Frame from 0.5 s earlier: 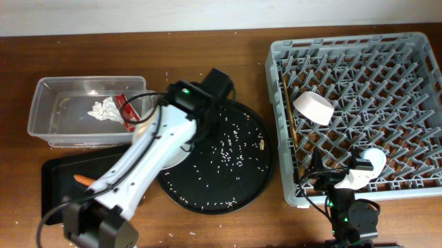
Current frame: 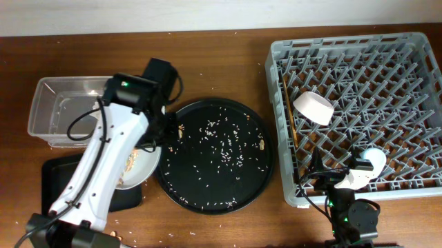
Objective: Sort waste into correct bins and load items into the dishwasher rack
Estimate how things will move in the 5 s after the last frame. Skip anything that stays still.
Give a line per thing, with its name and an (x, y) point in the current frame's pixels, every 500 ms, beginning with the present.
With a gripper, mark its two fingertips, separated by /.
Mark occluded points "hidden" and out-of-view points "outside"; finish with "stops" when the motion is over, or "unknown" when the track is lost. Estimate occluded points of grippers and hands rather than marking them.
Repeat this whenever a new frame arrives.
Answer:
grey plate: (129, 158) (125, 148) (121, 138) (117, 129) (118, 114) (164, 81) (270, 50) (283, 74) (293, 93) stops
rice and peanut food scraps: (122, 160) (119, 164) (115, 169) (111, 173) stops
robot's left gripper: (160, 143)/(160, 143) (143, 136)/(143, 136) (110, 129)/(110, 129) (113, 124)/(113, 124) (94, 126)/(94, 126) (170, 92)/(170, 92) (282, 64)/(282, 64) (284, 70)/(289, 68) (249, 84)/(266, 74) (153, 100)/(194, 107) (120, 121)/(163, 123)

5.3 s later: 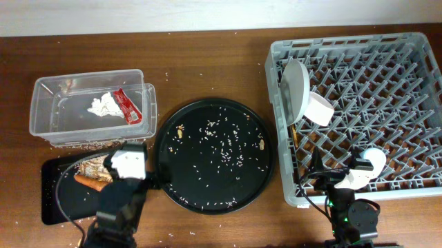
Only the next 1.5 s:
robot's left gripper: (126, 144)/(164, 145) (119, 159)/(156, 157) stops

